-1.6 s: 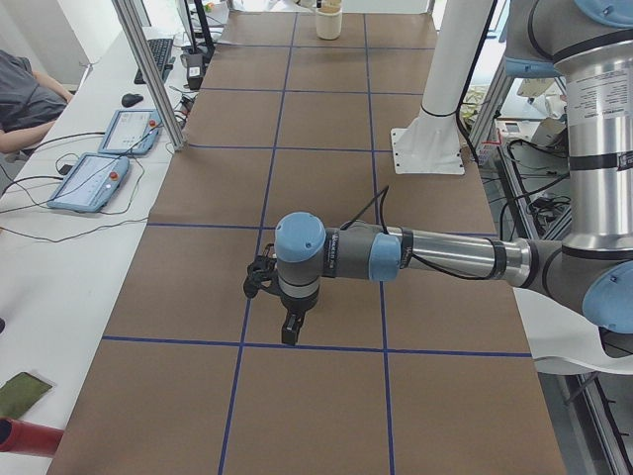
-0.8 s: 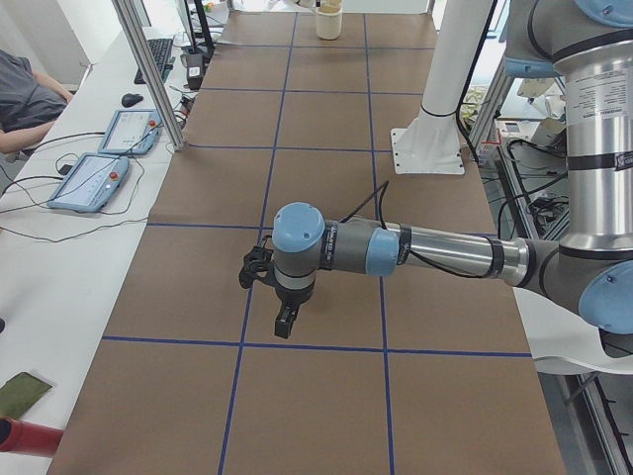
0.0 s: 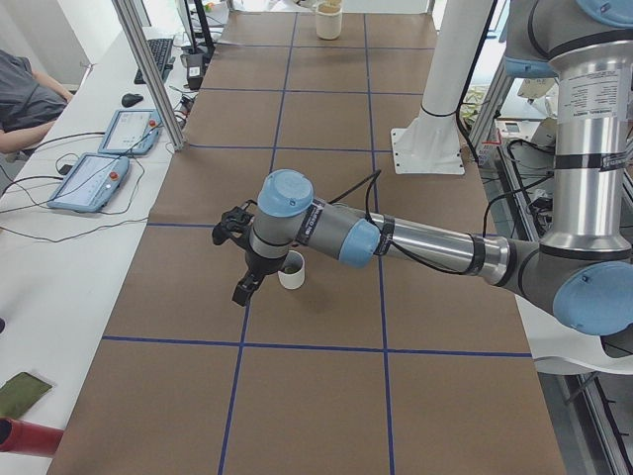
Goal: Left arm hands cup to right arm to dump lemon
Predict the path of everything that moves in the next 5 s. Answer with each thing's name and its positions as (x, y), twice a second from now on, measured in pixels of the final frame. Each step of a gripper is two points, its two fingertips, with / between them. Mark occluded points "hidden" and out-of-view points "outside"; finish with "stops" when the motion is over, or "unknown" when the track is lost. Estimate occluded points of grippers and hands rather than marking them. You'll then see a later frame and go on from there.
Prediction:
white mug: (291, 270) (291, 270) (291, 270) (291, 270) (292, 271) (290, 265) (288, 257) (286, 249) (271, 214) (257, 166) (251, 120)
robot's left gripper: (243, 301)/(265, 273) (244, 293)/(267, 266) (263, 279)/(276, 250) (274, 278)/(282, 251) (280, 283)/(286, 257) (279, 290)/(286, 266) (281, 279)/(282, 275) (281, 261)/(281, 260) (268, 222)/(268, 221) (250, 169)/(250, 168) (251, 127)/(251, 126)
robot's right gripper: (304, 3)/outside (298, 7)/outside (298, 23)/(291, 15) (300, 30)/(292, 22) (299, 30)/(292, 22) (299, 30)/(292, 22) (299, 30)/(292, 22) (297, 30)/(289, 21) (288, 34)/(276, 26) (280, 52)/(267, 42) (274, 75)/(262, 62)

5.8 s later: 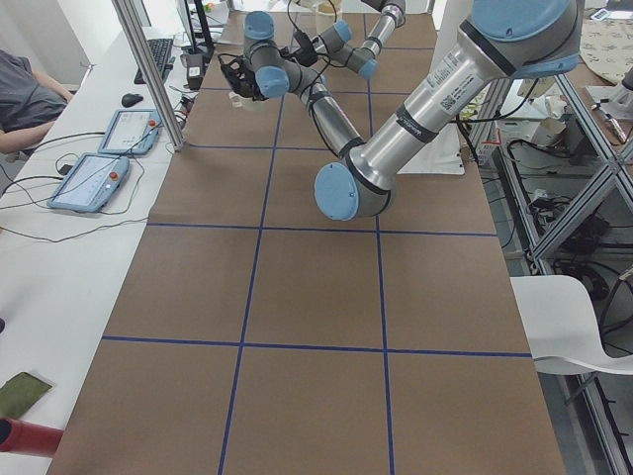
white mug: (247, 97) (256, 96) (264, 94) (273, 92) (277, 90) (280, 89) (282, 88) (285, 87) stops
robot's left gripper: (255, 100)/(255, 99) (266, 97)/(266, 96) (274, 95)/(273, 94) (280, 93)/(280, 92) (284, 93)/(283, 92) (287, 91)/(287, 91) (289, 90)/(289, 89) (292, 89)/(292, 89) (294, 89)/(293, 88) (296, 90)/(293, 84) (298, 92)/(288, 70)
robot's right gripper: (279, 88)/(268, 71) (285, 94)/(273, 76) (287, 96)/(275, 78) stops

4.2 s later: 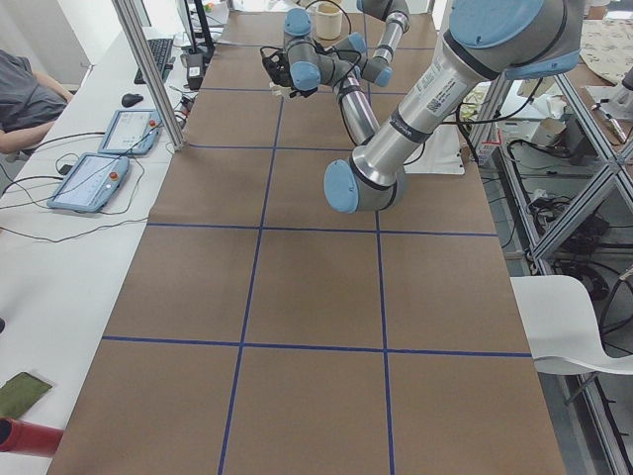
white mug: (286, 86) (286, 83) (286, 81) hidden hidden hidden (300, 14) (312, 9) (320, 5) (321, 2) hidden
robot's left gripper: (294, 88)/(294, 88) (298, 91)/(292, 77) (291, 98)/(283, 75) (279, 130)/(276, 108) (260, 177)/(267, 155) (246, 220)/(260, 198) (245, 233)/(259, 209) (246, 231)/(260, 207) stops
robot's right gripper: (288, 97)/(278, 80) (288, 97)/(278, 80) (288, 92)/(278, 76) (282, 76)/(275, 61) (279, 60)/(274, 46) (288, 44)/(284, 33) (302, 26)/(298, 19) (317, 15)/(313, 16) (325, 1)/(322, 8) outside outside

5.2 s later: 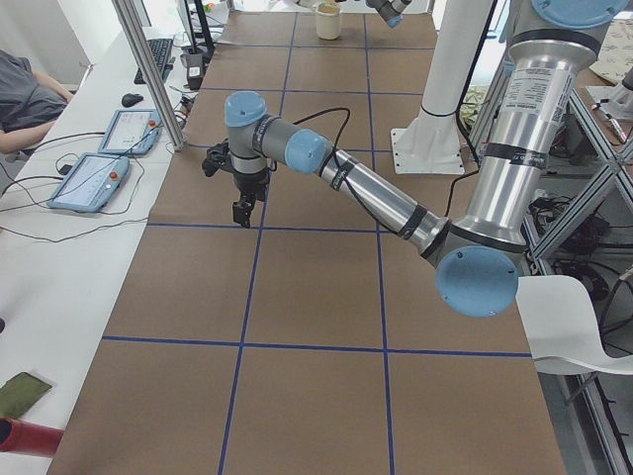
white mug: hidden hidden hidden hidden hidden hidden hidden (321, 2) (313, 5) (300, 11) (283, 20)
robot's left gripper: (247, 226)/(261, 202) (246, 225)/(261, 201) (246, 224)/(260, 201) (245, 224)/(260, 201) (246, 225)/(260, 201) (245, 226)/(260, 202) (246, 227)/(260, 203) (247, 228)/(261, 204) (248, 227)/(261, 203) (247, 216)/(259, 191) (254, 184)/(260, 159)
robot's right gripper: outside outside outside outside outside outside outside/(330, 1) outside/(327, 6) (319, 9)/(314, 10) (300, 22)/(293, 17) (282, 30)/(275, 22)

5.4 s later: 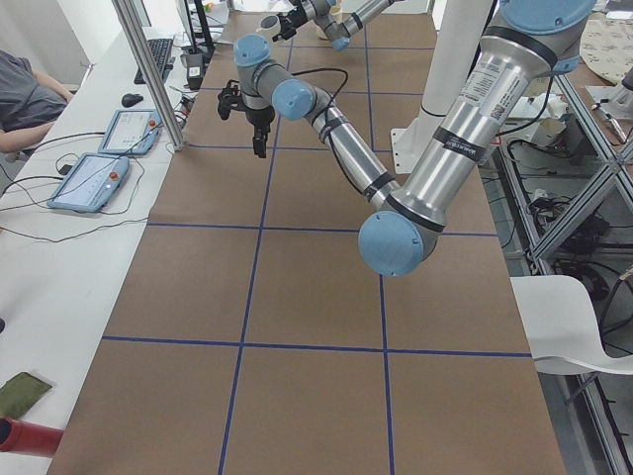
white mug: (270, 27) hidden (271, 61) (282, 76) (290, 84) (295, 88) stops
robot's left gripper: (262, 158)/(267, 135) (277, 134)/(278, 112) (288, 124)/(287, 103) (296, 114)/(292, 94) (301, 109)/(296, 88) (304, 101)/(297, 81) (304, 101)/(298, 82) (306, 101)/(301, 85) (305, 97)/(303, 89) stops
robot's right gripper: (273, 41)/(266, 32) (268, 62)/(262, 51) (273, 75)/(268, 64) (282, 91)/(278, 77) (292, 97)/(288, 81) (298, 101)/(295, 85) stops

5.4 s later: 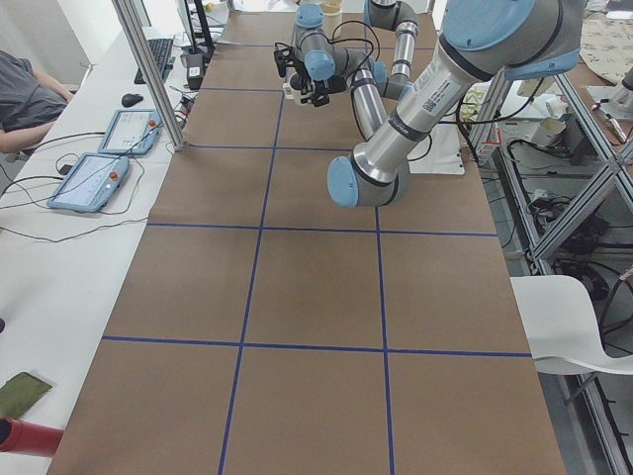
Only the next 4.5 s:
white mug: (299, 90) (298, 91) (296, 93) (289, 94) (283, 97) (278, 103) (272, 109) (273, 122) (275, 137) (277, 152)
robot's left gripper: (304, 94)/(304, 94) (303, 95)/(303, 94) (300, 94)/(299, 94) (294, 95)/(294, 94) (285, 99)/(285, 98) (277, 103)/(277, 103) (273, 111)/(273, 110) (270, 122)/(270, 122) (272, 134)/(272, 134) (277, 156)/(277, 156)
robot's right gripper: (299, 102)/(295, 82) (301, 102)/(297, 83) (312, 103)/(307, 83) (326, 94)/(320, 75) (327, 85)/(321, 68) (318, 75)/(313, 60) (299, 65)/(296, 48) (284, 55)/(283, 36) (276, 53)/(277, 32) (272, 56)/(273, 33)

